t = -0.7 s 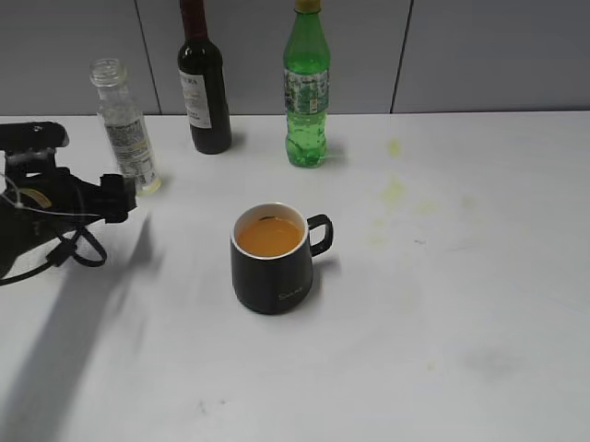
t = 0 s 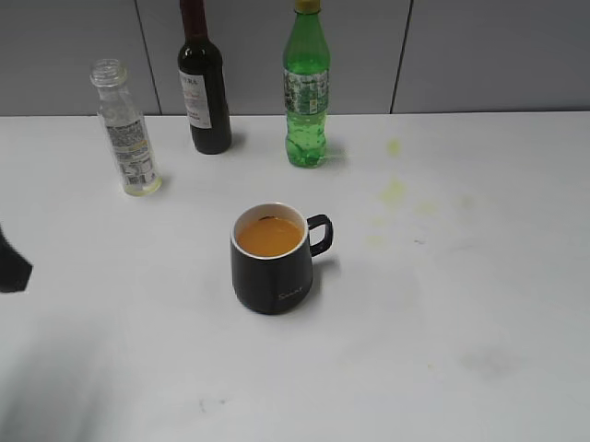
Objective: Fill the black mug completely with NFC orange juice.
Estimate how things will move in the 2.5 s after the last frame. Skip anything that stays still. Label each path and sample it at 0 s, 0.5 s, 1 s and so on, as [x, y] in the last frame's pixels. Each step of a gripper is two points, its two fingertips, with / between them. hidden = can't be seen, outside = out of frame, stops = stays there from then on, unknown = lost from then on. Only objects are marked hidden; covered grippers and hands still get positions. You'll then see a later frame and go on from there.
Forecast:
robot's left gripper: outside/[27, 261] outside outside outside outside outside

